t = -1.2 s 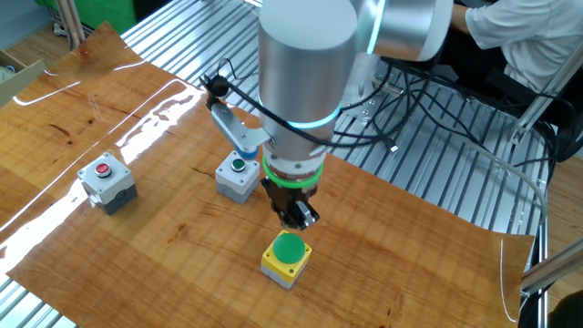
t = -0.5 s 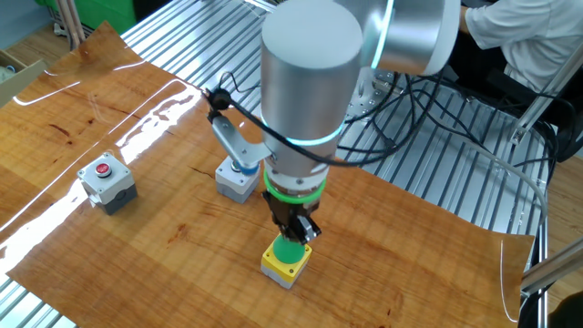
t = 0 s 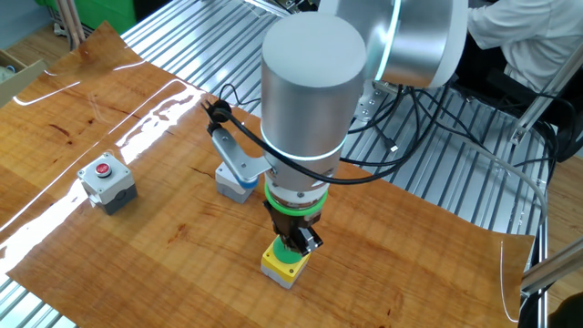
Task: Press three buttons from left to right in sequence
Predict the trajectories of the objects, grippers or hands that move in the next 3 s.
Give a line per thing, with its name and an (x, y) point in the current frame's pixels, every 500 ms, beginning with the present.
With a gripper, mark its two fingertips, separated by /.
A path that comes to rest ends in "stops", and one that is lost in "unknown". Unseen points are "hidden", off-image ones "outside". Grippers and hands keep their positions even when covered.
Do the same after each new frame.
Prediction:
gripper: (291, 246)/(291, 246) (292, 249)/(292, 249) (292, 251)/(292, 251) (291, 246)/(291, 246) (290, 229)/(290, 229) (281, 220)/(281, 220) (249, 205)/(249, 205)

